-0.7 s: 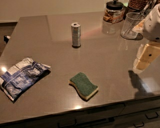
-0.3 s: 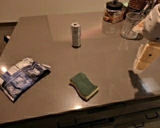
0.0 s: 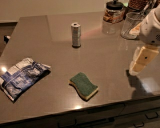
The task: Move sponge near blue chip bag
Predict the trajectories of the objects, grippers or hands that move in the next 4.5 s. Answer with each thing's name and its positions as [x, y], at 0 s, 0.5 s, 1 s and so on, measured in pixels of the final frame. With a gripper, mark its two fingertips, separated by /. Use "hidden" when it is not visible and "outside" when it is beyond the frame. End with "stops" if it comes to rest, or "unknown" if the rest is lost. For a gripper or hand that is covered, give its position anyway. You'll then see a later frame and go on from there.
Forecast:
green and yellow sponge: [84, 86] [84, 86] [84, 86] [84, 86] [84, 86] [81, 83] [74, 81] [64, 79] [54, 78] [49, 77]
robot gripper: [130, 33]/[132, 74] [116, 40]/[119, 80] [102, 49]/[106, 88] [90, 57]/[95, 95] [84, 62]/[89, 100] [81, 69]/[84, 95] [74, 67]/[77, 92] [65, 66]/[66, 90] [55, 65]/[57, 89] [49, 64]/[51, 88]

